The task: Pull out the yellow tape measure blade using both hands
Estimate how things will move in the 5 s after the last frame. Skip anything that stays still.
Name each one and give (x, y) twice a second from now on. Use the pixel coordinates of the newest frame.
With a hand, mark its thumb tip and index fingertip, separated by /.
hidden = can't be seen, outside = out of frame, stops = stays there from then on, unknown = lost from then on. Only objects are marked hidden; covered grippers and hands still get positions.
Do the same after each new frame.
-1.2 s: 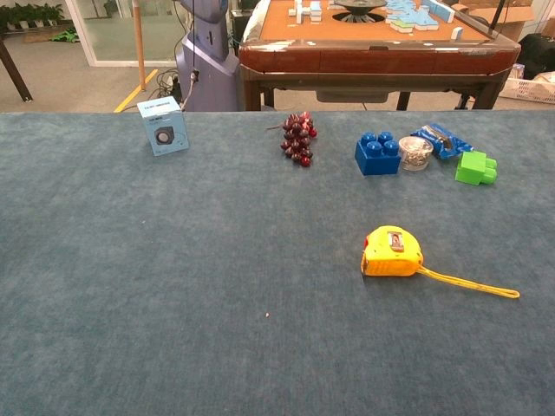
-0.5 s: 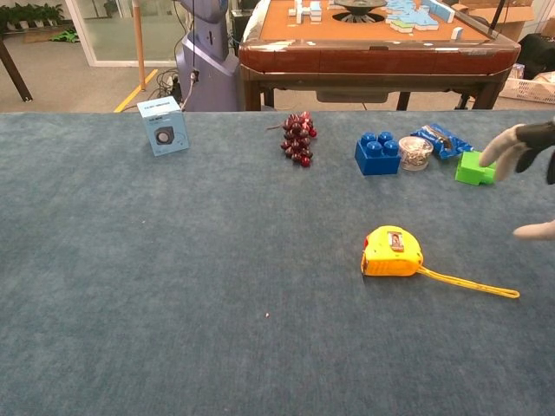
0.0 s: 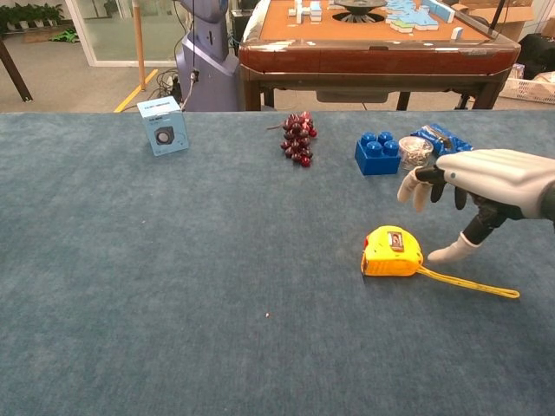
yellow tape measure: (392, 252) (392, 252) (389, 250) (364, 231) (286, 172) (238, 150) (221, 151) (211, 154) (212, 158) (216, 160) (221, 163)
left robot hand: outside outside outside outside (98, 142)/(97, 69) (132, 147)/(130, 76) (166, 153)/(160, 85) (180, 158)/(172, 92) (176, 157)/(165, 93) (159, 152)/(147, 91) (142, 145)/(134, 96)
right robot hand: (429, 257)/(401, 200) (407, 273)/(380, 217) (393, 274)/(369, 223) (364, 252)/(347, 211) (283, 191)/(277, 148) (230, 168)/(234, 124) (212, 170)/(219, 126) (200, 171)/(211, 129) (201, 175)/(212, 133) (206, 178)/(216, 135) (211, 180)/(221, 138)

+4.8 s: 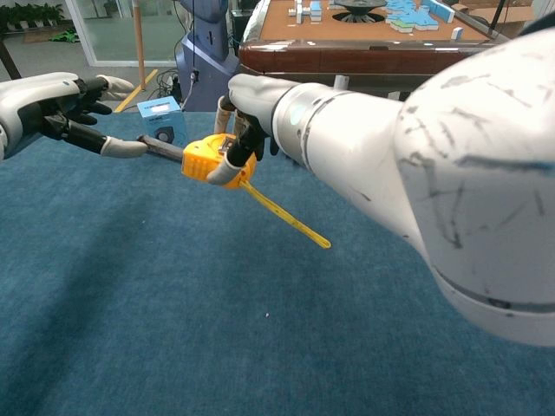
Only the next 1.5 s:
yellow tape measure: (219, 161) (225, 166) (230, 164) (242, 161)
left robot hand: (146, 148)/(134, 88) (135, 141)/(135, 108) (132, 135)/(129, 127) (129, 133)/(126, 126)
right robot hand: (208, 179)/(218, 136) (216, 182)/(225, 140) (220, 180)/(230, 140) (233, 178)/(241, 137)

